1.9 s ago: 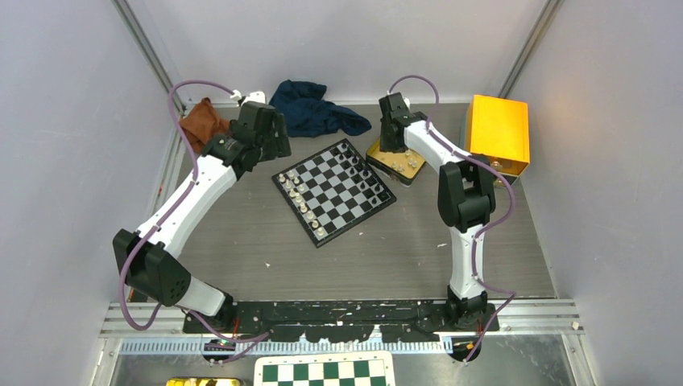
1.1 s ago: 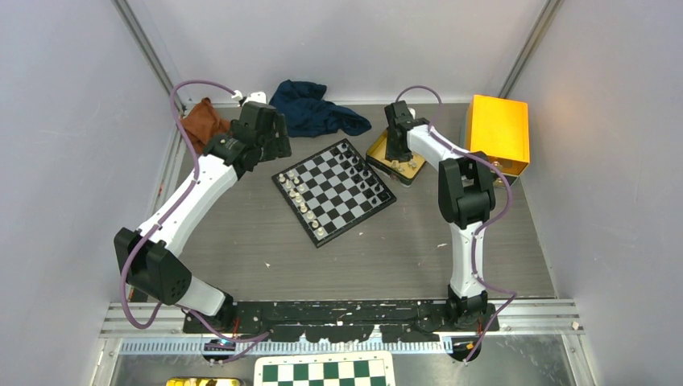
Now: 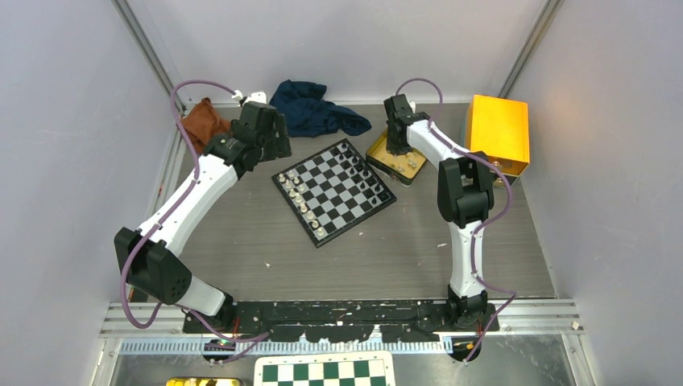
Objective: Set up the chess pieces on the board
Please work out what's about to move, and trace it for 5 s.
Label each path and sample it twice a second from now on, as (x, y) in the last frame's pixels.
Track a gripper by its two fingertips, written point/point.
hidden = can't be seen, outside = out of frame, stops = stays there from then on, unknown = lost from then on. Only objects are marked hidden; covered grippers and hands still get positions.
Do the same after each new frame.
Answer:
white chess pawn: (396, 156) hidden hidden hidden hidden hidden hidden hidden (306, 195) stops
robot's left gripper: (258, 152)/(285, 147) (247, 157)/(276, 151) (230, 168)/(262, 160) (224, 170)/(257, 161) stops
robot's right gripper: (396, 153)/(397, 153) (384, 150)/(386, 150) (343, 164)/(345, 164) (316, 180)/(317, 179) (311, 190)/(313, 190) (308, 190)/(309, 189) (305, 192)/(307, 191) stops

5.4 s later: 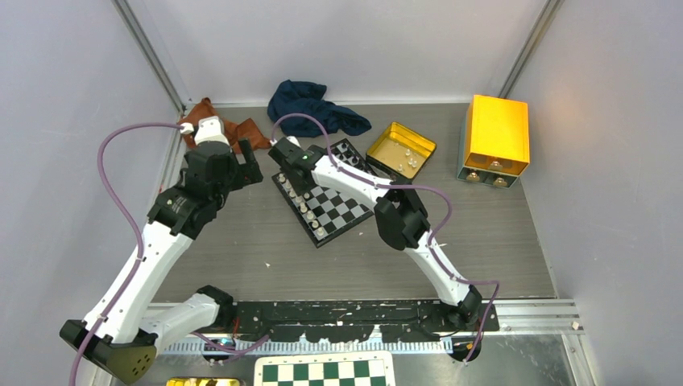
robot's left gripper: (223, 171)/(256, 163) (233, 156)/(266, 148) (247, 159)/(279, 154) (250, 158)/(281, 153) (251, 157)/(283, 153) (252, 158)/(284, 153) (253, 157)/(284, 153) (253, 157)/(284, 153) (247, 159)/(278, 154) (237, 164)/(270, 157) (232, 168)/(265, 161)
robot's right gripper: (303, 191)/(309, 188) (327, 144)/(335, 142) (389, 145)/(397, 146) (395, 157)/(403, 158) (397, 163)/(406, 164) (396, 167)/(405, 168) (399, 167)/(404, 168) (400, 167)/(403, 167) (398, 157)/(401, 157) (362, 164)/(364, 164) (330, 184)/(332, 184)

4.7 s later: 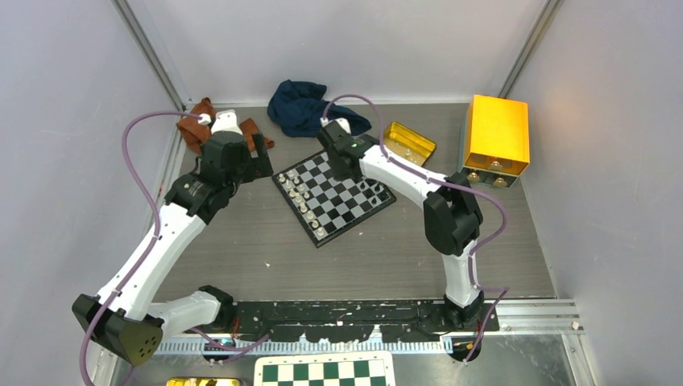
robot's right gripper: (343, 175)/(346, 174) (321, 189)/(324, 187) (312, 195)/(315, 193) (311, 199)/(314, 198) (311, 200)/(313, 199) (311, 202)/(313, 201) (311, 203)/(313, 201) (310, 203)/(313, 201) (309, 203)/(314, 201) (309, 202)/(315, 199) (313, 175)/(323, 171)

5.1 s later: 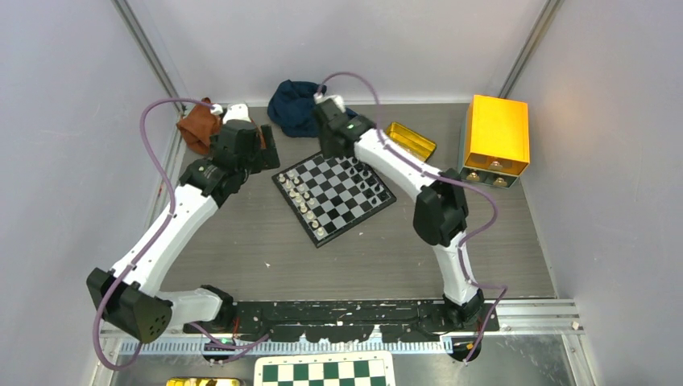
robot's right gripper: (331, 153)/(343, 150) (395, 132)/(408, 133) (404, 147)/(416, 149) (403, 148)/(412, 149) (404, 148)/(410, 149) (406, 152)/(408, 152) (406, 151)/(408, 152) (388, 148)/(390, 148) (343, 179)/(346, 178) (325, 198)/(327, 197) (320, 206)/(322, 205)

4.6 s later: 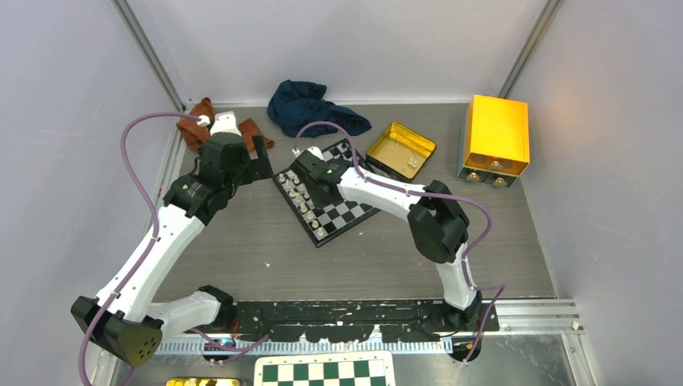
robot's right gripper: (323, 202)/(326, 201) (319, 206)/(321, 205) (316, 209)/(318, 208) (315, 209)/(317, 208) (314, 210)/(318, 207) (313, 210)/(318, 207) (311, 203)/(318, 199) (324, 177)/(332, 174) (382, 146)/(391, 146) (401, 149)/(412, 150) (406, 153)/(416, 155)

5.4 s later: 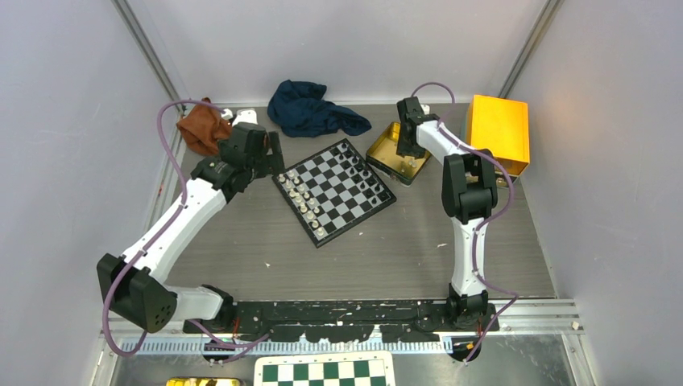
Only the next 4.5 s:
robot's right gripper: (406, 156)/(416, 158) (408, 159)/(412, 159) (408, 157)/(410, 158) (378, 156)/(380, 156) (337, 190)/(340, 189) (321, 210)/(323, 209) (321, 214)/(323, 213) stops

